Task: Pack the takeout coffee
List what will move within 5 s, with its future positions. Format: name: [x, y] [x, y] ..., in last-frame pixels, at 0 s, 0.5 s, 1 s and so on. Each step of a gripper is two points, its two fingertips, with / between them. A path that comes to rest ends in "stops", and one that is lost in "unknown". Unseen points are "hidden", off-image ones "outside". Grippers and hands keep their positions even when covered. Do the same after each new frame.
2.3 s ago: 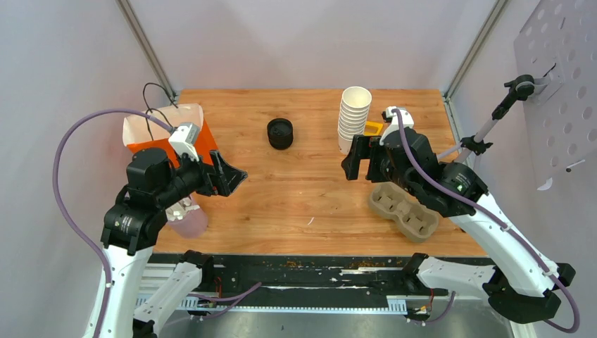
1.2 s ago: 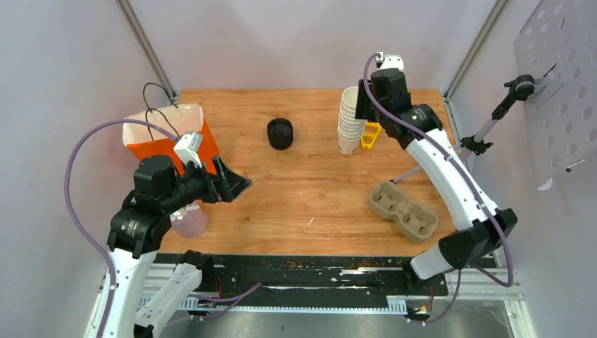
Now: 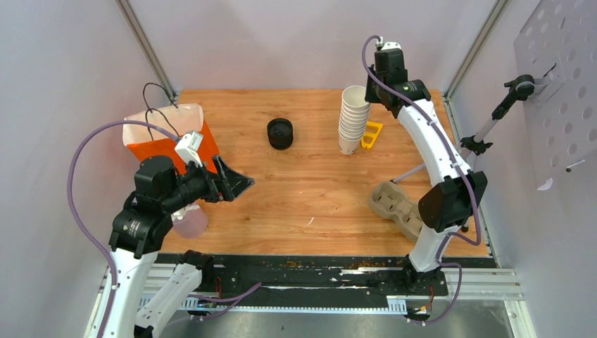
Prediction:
white paper cup: [355, 103] [355, 96] [353, 83] [328, 151] [308, 208] stops
robot's left gripper: [233, 179]/[253, 179] [233, 178]/[253, 177] [233, 179]/[254, 177] [230, 184]/[253, 183] [234, 171]/[257, 171] [238, 146]/[260, 146] [253, 118]/[268, 117] [264, 127]/[270, 126] [263, 128]/[270, 128] [267, 127]/[268, 127] [270, 127]/[270, 127]
robot's right gripper: [373, 93]/[374, 93] [374, 86]/[375, 86] [372, 71]/[373, 71] [327, 154]/[328, 154] [317, 192]/[318, 192] [315, 194]/[321, 191] [319, 181]/[334, 173] stops

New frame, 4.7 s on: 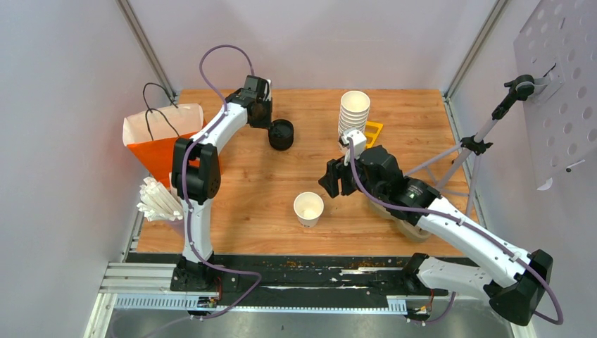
robot's right gripper: [320, 181]/[334, 173] [319, 178]/[333, 171] [317, 177]/[333, 170] [306, 157]/[321, 154] [294, 129]/[306, 129] [294, 125]/[302, 125] [296, 124]/[303, 124] [297, 130]/[301, 130] [298, 129]/[299, 129] [294, 128]/[299, 129] [292, 124]/[298, 124]

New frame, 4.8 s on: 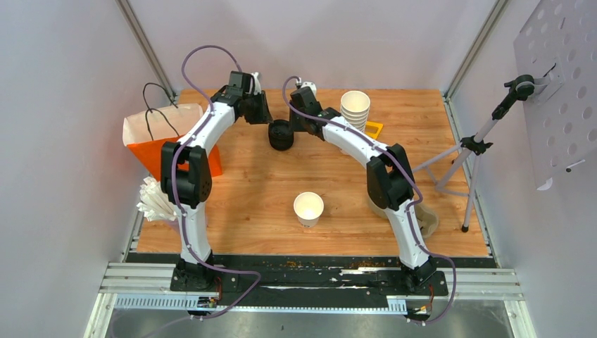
black cup lid: [281, 131] [281, 131] [281, 131] [281, 131] [282, 129] [282, 129] [281, 123] [283, 124] [290, 142] [296, 160] [305, 176]
robot's left gripper: [268, 121]/[272, 121] [269, 124]/[273, 123] [268, 124]/[272, 124] [269, 126]/[272, 125] [271, 122]/[271, 122] [271, 121]/[271, 121] [269, 115]/[269, 115] [270, 114]/[270, 114] [278, 133]/[278, 133] [275, 145]/[275, 145] [258, 127]/[282, 132]
robot's right gripper: [293, 124]/[298, 124] [292, 124]/[298, 125] [293, 125]/[298, 125] [293, 126]/[298, 126] [294, 128]/[299, 128] [294, 116]/[301, 116] [287, 127]/[294, 123] [286, 141]/[296, 125] [276, 170]/[282, 146] [279, 163]/[280, 159] [289, 173]/[293, 168]

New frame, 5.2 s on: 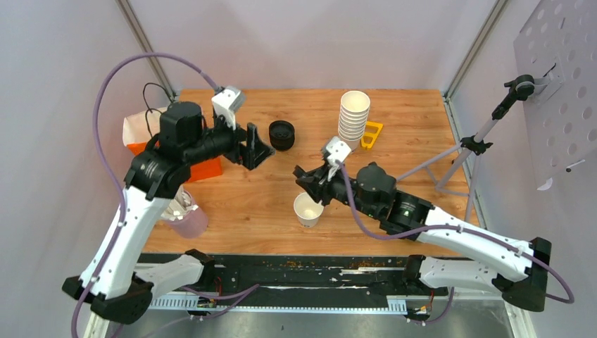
black cup lid: [309, 181] [312, 182] [312, 180] [314, 179] [322, 193] [342, 232] [347, 245] [351, 253] stops
robot's left gripper: [252, 136]/[274, 150] [274, 161]/[286, 188] [292, 161]/[307, 187] [299, 161]/[313, 187] [305, 165]/[319, 191] [306, 167]/[320, 192] [270, 150]/[294, 169] [246, 162]/[271, 181] [246, 171]/[269, 189] stops
robot's right gripper: [297, 179]/[302, 174] [309, 172]/[312, 172] [312, 169]/[315, 170] [313, 167]/[316, 168] [314, 168]/[316, 170] [317, 167]/[320, 168] [332, 196]/[349, 196] [342, 248]/[366, 242] [343, 253]/[368, 245] stops

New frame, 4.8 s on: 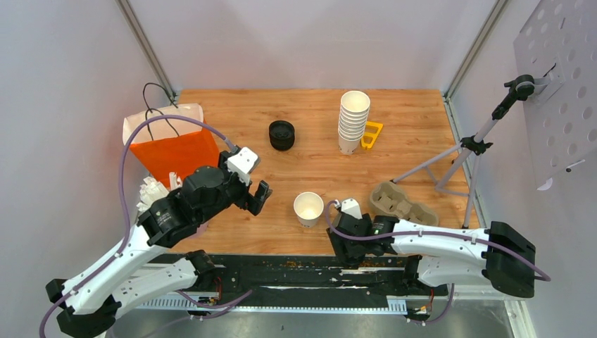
black cup lid: [351, 253] [351, 252] [346, 244] [321, 210] [307, 200] [308, 203] stops
robot's left gripper: [247, 171]/[271, 190] [248, 171]/[271, 190] [254, 177]/[278, 191] [245, 172]/[269, 178] [221, 165]/[247, 168] [218, 166]/[245, 170] [218, 166]/[245, 170] [218, 166]/[245, 171] [220, 167]/[247, 172] [259, 180]/[277, 186] [279, 195]/[293, 198]
robot's right gripper: [339, 254]/[363, 244] [340, 254]/[363, 245] [338, 243]/[360, 233] [311, 211]/[334, 199] [299, 202]/[321, 189] [298, 207]/[320, 193] [298, 210]/[319, 196] [299, 210]/[321, 196] [298, 209]/[321, 194] [319, 196]/[329, 192] [314, 198]/[322, 194]

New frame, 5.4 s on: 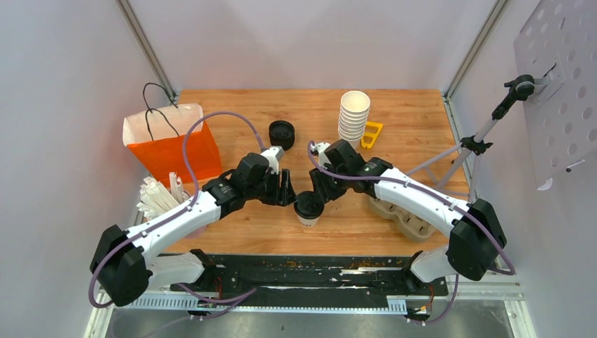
robot's left gripper: [283, 196]/[297, 198] [288, 197]/[299, 199] [290, 199]/[299, 200] [289, 204]/[300, 204] [290, 214]/[302, 213] [293, 212]/[303, 210] [294, 213]/[301, 211] [294, 213]/[300, 212] [292, 214]/[299, 212] [284, 219]/[296, 216] [287, 191]/[301, 192]

